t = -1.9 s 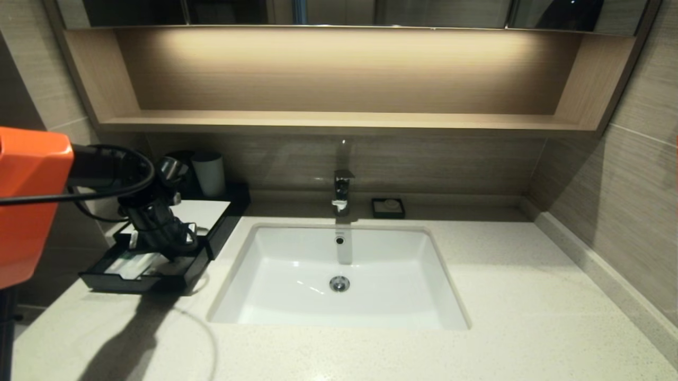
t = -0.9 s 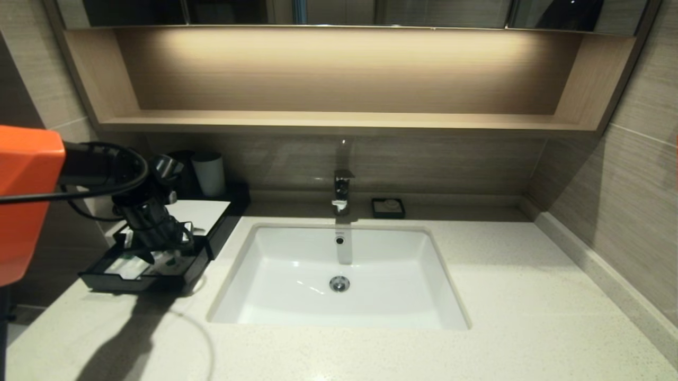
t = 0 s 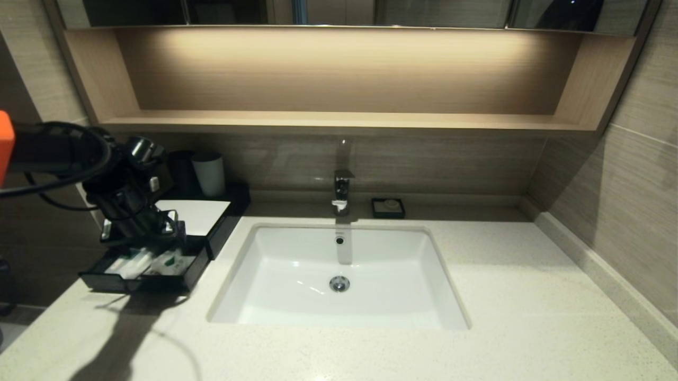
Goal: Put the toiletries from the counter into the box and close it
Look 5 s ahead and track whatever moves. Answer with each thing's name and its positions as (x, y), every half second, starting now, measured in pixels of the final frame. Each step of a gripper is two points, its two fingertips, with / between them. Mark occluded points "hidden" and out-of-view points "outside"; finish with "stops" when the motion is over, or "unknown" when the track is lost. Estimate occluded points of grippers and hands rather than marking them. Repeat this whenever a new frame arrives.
black box drawer: (148, 265) (148, 265) (148, 265) (148, 265) (148, 265) (148, 265) (148, 265) (150, 263) (152, 260) (155, 257) (159, 253)
robot's left gripper: (128, 253)/(183, 246) (112, 245)/(173, 236) (121, 262)/(141, 259) (138, 280)/(139, 280) (154, 292)/(156, 291) (160, 296)/(162, 296) (164, 292)/(165, 292) (167, 289)/(168, 289) (169, 284)/(171, 284) (175, 274)/(176, 274) (179, 267)/(180, 267)

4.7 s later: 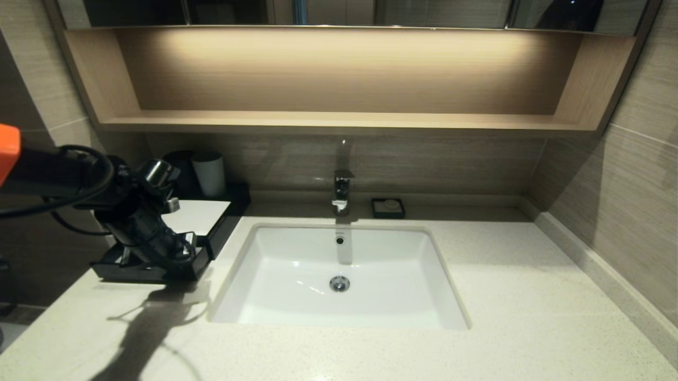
black box drawer: (156, 256) (160, 251) (164, 246) (167, 243) (170, 240) (172, 238) stops
robot's left gripper: (177, 271)/(178, 270) (179, 266)/(181, 265) (184, 261)/(185, 261) (187, 257)/(188, 257) (189, 253)/(190, 253) (191, 251)/(192, 251) (193, 250)/(194, 250) (195, 247)/(196, 247) (187, 253)/(189, 253) (160, 283)/(162, 283) (147, 276)/(148, 276)

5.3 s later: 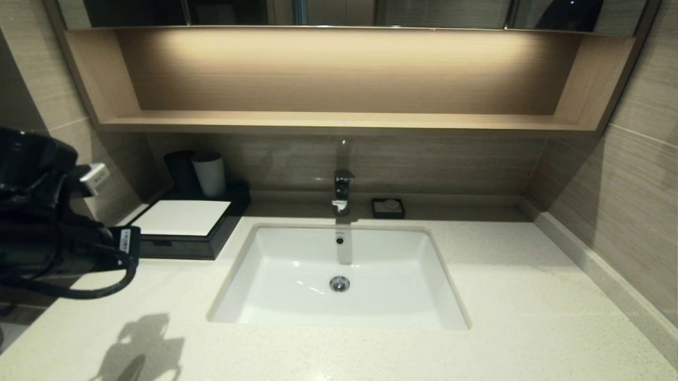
robot's left gripper: (134, 254)/(135, 253) (96, 242)/(98, 242) (43, 271)/(45, 271) (2, 323)/(4, 323) outside outside outside outside outside outside outside

